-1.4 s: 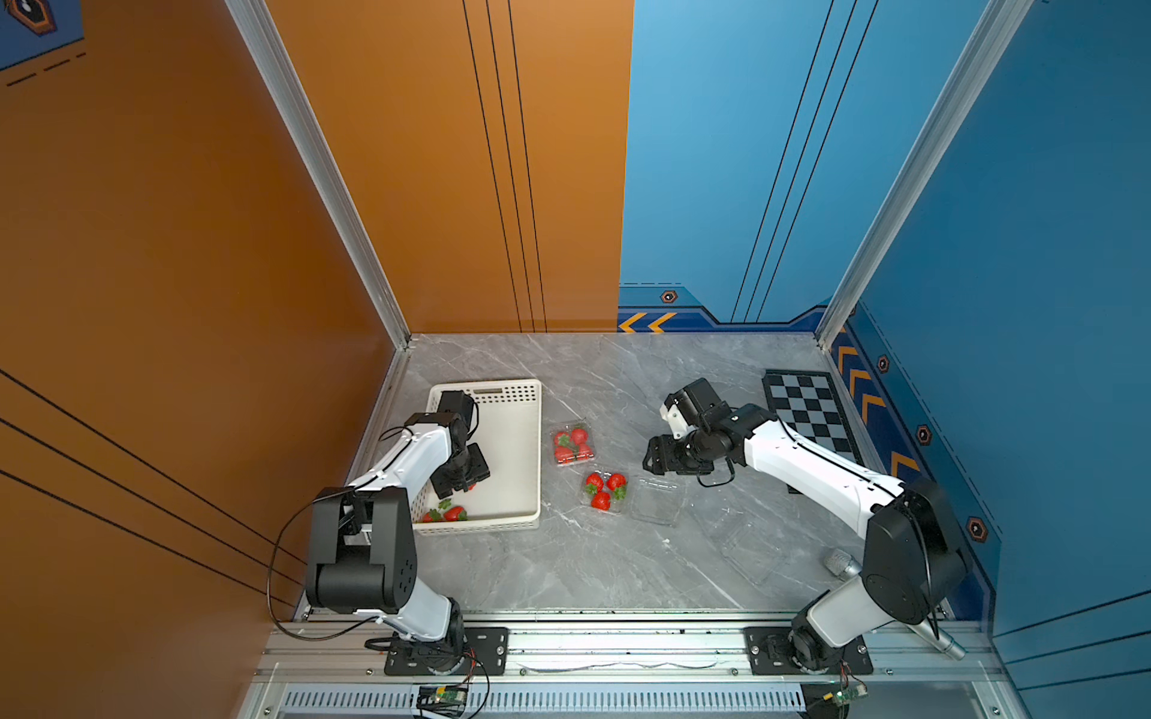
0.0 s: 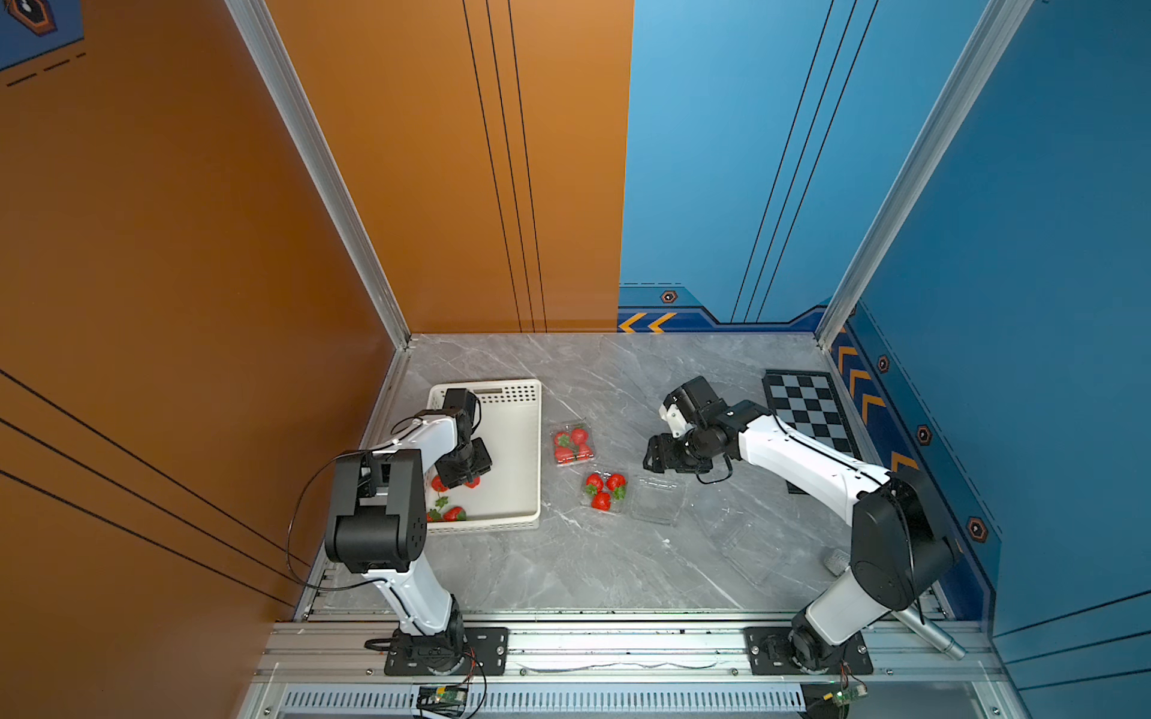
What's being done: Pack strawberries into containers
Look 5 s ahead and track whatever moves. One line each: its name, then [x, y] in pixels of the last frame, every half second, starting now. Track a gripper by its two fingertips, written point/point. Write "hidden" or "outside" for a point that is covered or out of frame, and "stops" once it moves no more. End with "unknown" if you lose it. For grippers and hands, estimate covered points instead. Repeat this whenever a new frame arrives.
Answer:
red strawberry: [471, 480] hidden hidden hidden hidden hidden [592, 500] stops
robot's left gripper: [461, 482]/[479, 474] [471, 479]/[487, 472] [505, 462]/[523, 458] [572, 474]/[591, 476] [581, 488]/[599, 490] [581, 495]/[598, 498] [582, 492]/[602, 496] [581, 492]/[605, 496] [567, 486]/[589, 488] [562, 485]/[574, 485] [560, 486]/[569, 486]
robot's right gripper: [645, 465]/[673, 466] [647, 463]/[676, 464] [662, 467]/[691, 471] [668, 471]/[697, 475] [663, 486]/[692, 489] [661, 502]/[691, 503] [665, 505]/[697, 507] [664, 508]/[698, 510] [662, 511]/[698, 513] [657, 509]/[692, 512] [650, 506]/[684, 510]

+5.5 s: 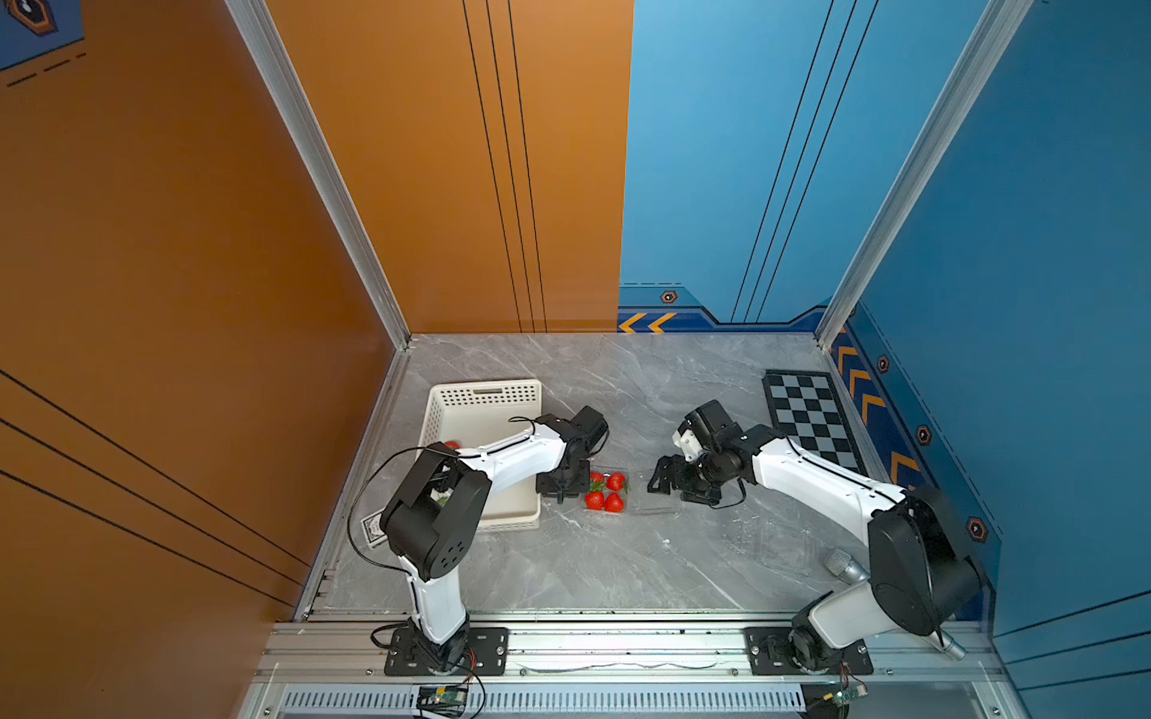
clear clamshell of strawberries: [628, 491] [618, 489] [607, 489] stops
robot's left gripper: [560, 492]/[567, 492] [559, 491]/[568, 491] [540, 475]/[556, 472] [542, 481]/[564, 476] [563, 482]/[586, 478] [569, 493]/[592, 486] [571, 500]/[592, 494] [576, 504]/[594, 497] [578, 504]/[589, 500] [570, 508]/[590, 499] [565, 500]/[586, 490]
robot's right gripper: [649, 489]/[680, 497] [627, 473]/[652, 485] [603, 474]/[626, 485] [597, 487]/[612, 494] [599, 487]/[612, 494] [600, 488]/[614, 494] [602, 487]/[616, 494] [604, 487]/[618, 493] [605, 487]/[618, 493] [606, 486]/[622, 493] [616, 476]/[636, 482]

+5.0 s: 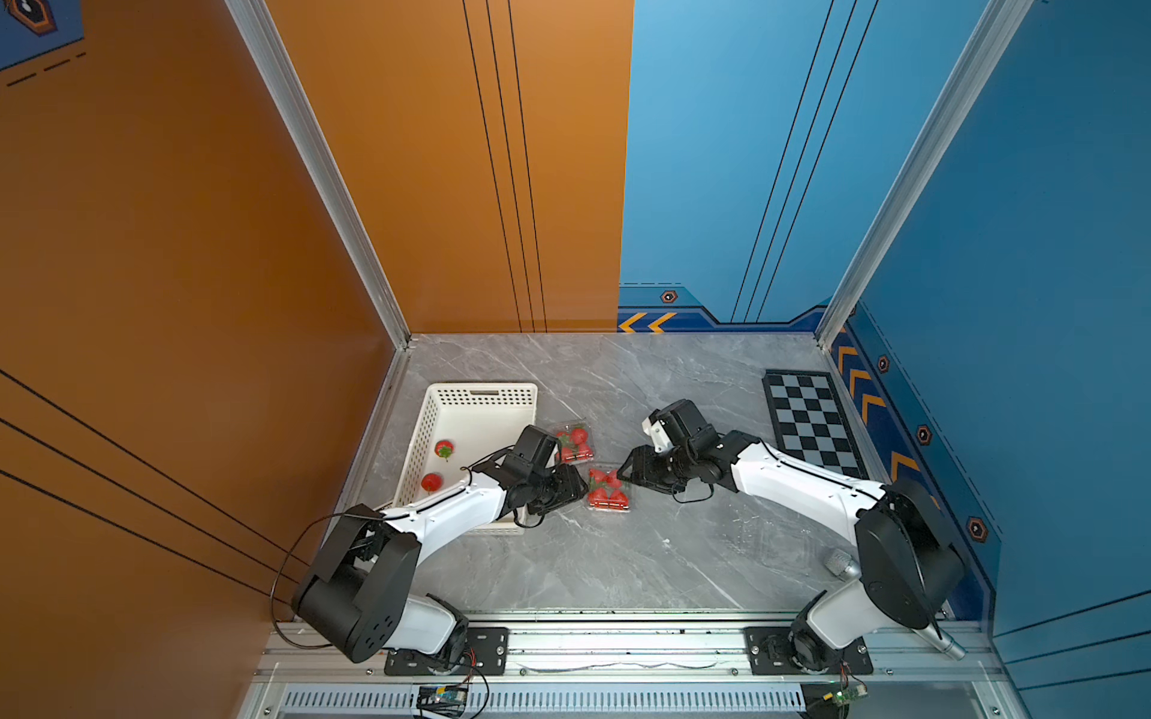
clear clamshell of strawberries: [608, 491] [610, 489] [620, 490] [630, 490] [638, 478] [647, 449] [643, 435] stops
clear plastic clamshell: [766, 537] [766, 537] [766, 537] [766, 537] [766, 537] [766, 537] [766, 537] [766, 537] [766, 537] [757, 534] [723, 522]
red strawberry: [599, 498] [601, 496] [610, 494] [619, 492] [627, 481] [636, 456] [633, 442] stops
robot's left gripper: [565, 498]/[587, 489] [574, 491]/[594, 483] [593, 483]/[611, 477] [612, 480]/[628, 476] [620, 474]/[635, 470] [628, 440]/[643, 436] [621, 429]/[644, 421] [616, 429]/[640, 421] [598, 413]/[623, 406] [482, 452]/[514, 438] [435, 490]/[466, 469]
robot's right gripper: [618, 475]/[639, 481] [626, 484]/[650, 492] [630, 486]/[652, 495] [641, 481]/[659, 491] [649, 471]/[664, 481] [651, 428]/[665, 439] [645, 408]/[666, 422] [657, 405]/[681, 420] [698, 439]/[725, 452] [715, 514]/[740, 529] [681, 526]/[705, 536]

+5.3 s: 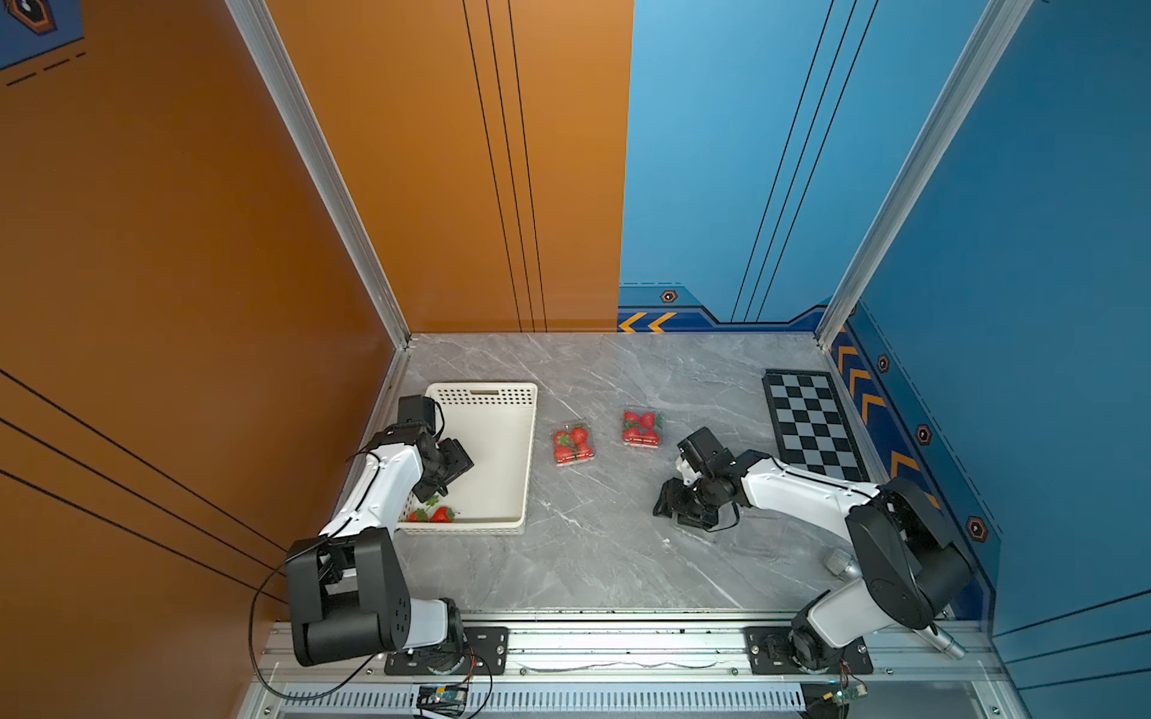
clear plastic clamshell: [705, 516] [675, 512] [662, 512] stops
robot's left gripper: [437, 487]/[465, 466] [441, 469]/[467, 449] [446, 471]/[471, 452] [435, 456]/[458, 437] [432, 456]/[455, 438] [427, 457]/[450, 440] [421, 454]/[445, 439] [424, 447]/[445, 434] [431, 448]/[446, 439] [438, 445]/[452, 437] [453, 430]/[468, 421]
robot's right gripper: [654, 514]/[678, 522] [613, 519]/[636, 524] [606, 520]/[629, 525] [606, 520]/[629, 525] [606, 520]/[629, 525] [606, 520]/[628, 525] [607, 519]/[629, 523] [608, 517]/[629, 522] stops

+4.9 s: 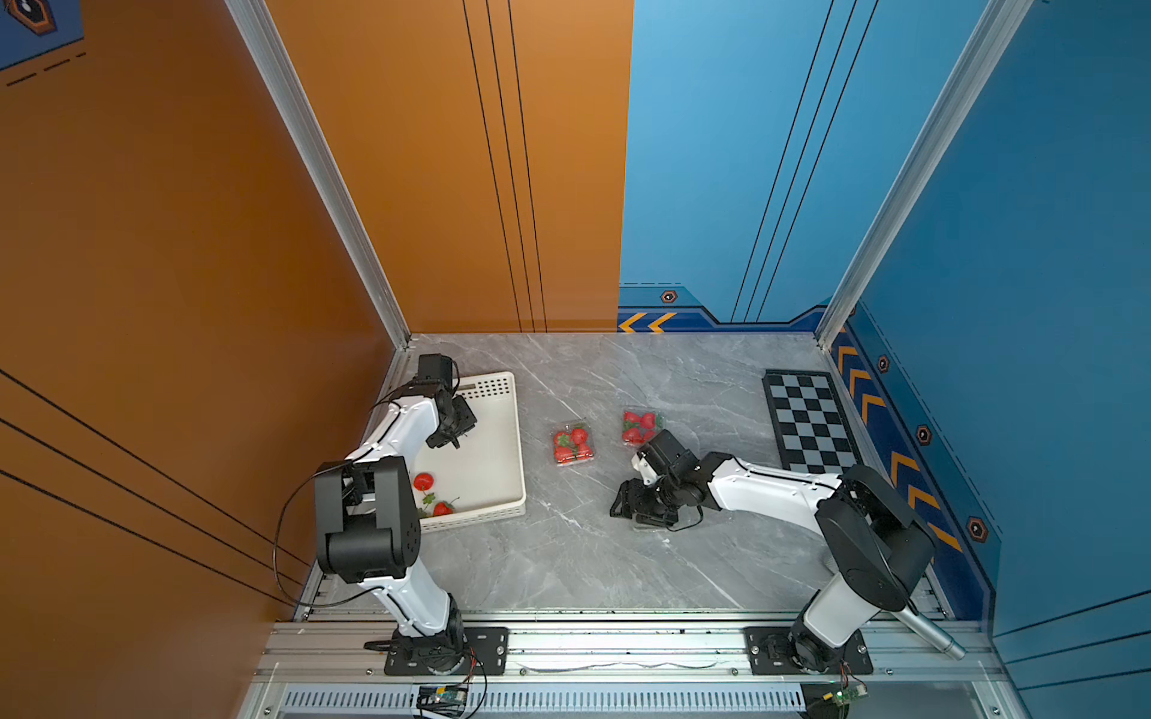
clear plastic clamshell: [664, 512] [671, 510] [694, 509] [709, 509] [709, 509] [709, 509] [702, 507] [694, 505] [685, 501] stops
robot's left gripper: [450, 434]/[465, 425] [476, 433]/[492, 425] [516, 443]/[533, 438] [570, 436]/[587, 434] [645, 456]/[663, 459] [673, 491]/[692, 497] [657, 500]/[675, 504] [648, 503]/[668, 508] [636, 493]/[663, 498] [635, 475]/[664, 479] [508, 439]/[538, 431]
robot's right gripper: [611, 513]/[636, 520] [621, 506]/[648, 514] [659, 497]/[687, 511] [684, 489]/[709, 506] [727, 484]/[750, 507] [731, 488]/[754, 511] [730, 489]/[753, 511] [709, 497]/[735, 514] [699, 497]/[727, 511] [688, 497]/[717, 509] [677, 486]/[709, 493]

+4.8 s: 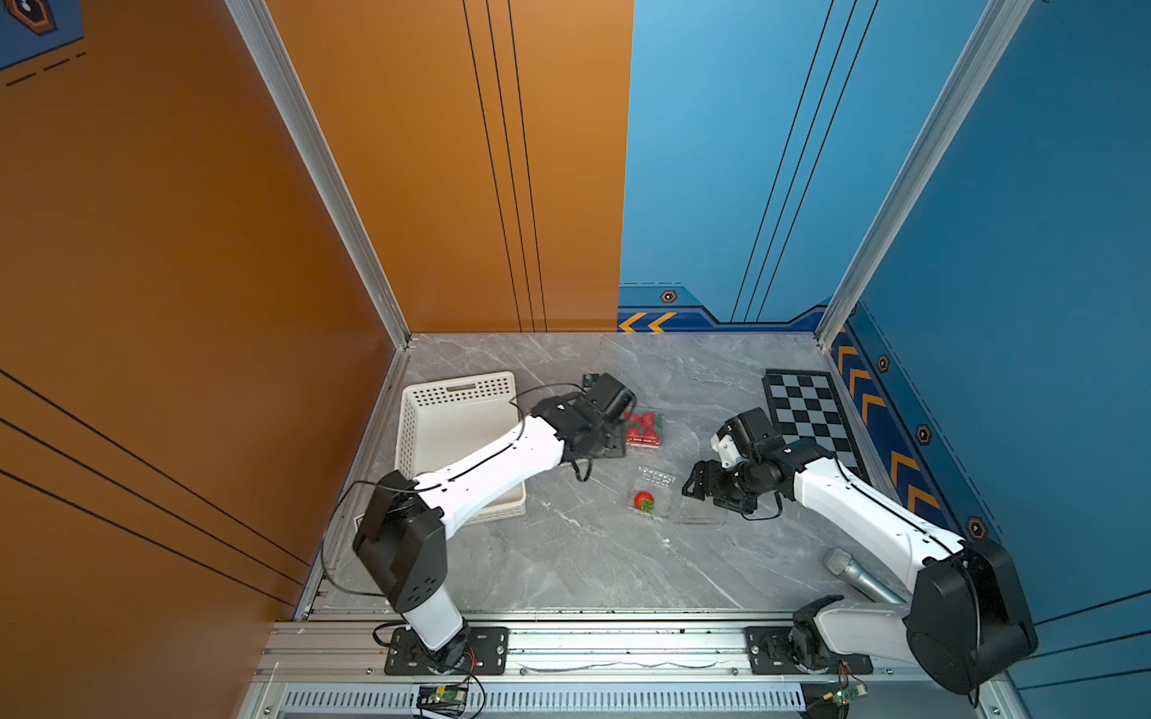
robot's left gripper: [587, 443]/[617, 442] [438, 479]/[468, 464] [415, 498]/[442, 481] [416, 495]/[441, 479] [419, 486]/[442, 471] [416, 479]/[441, 465] [418, 475]/[440, 463] [423, 470]/[439, 461] [431, 468]/[446, 459] [436, 459]/[451, 450] [468, 452]/[485, 446]
robot's right gripper: [683, 492]/[713, 502] [649, 472]/[680, 475] [611, 478]/[640, 476] [604, 479]/[632, 477] [602, 479]/[630, 477] [599, 477]/[626, 476] [602, 476]/[629, 475] [608, 478]/[635, 478] [610, 479]/[637, 480] [621, 479]/[648, 480] [651, 485]/[679, 489]

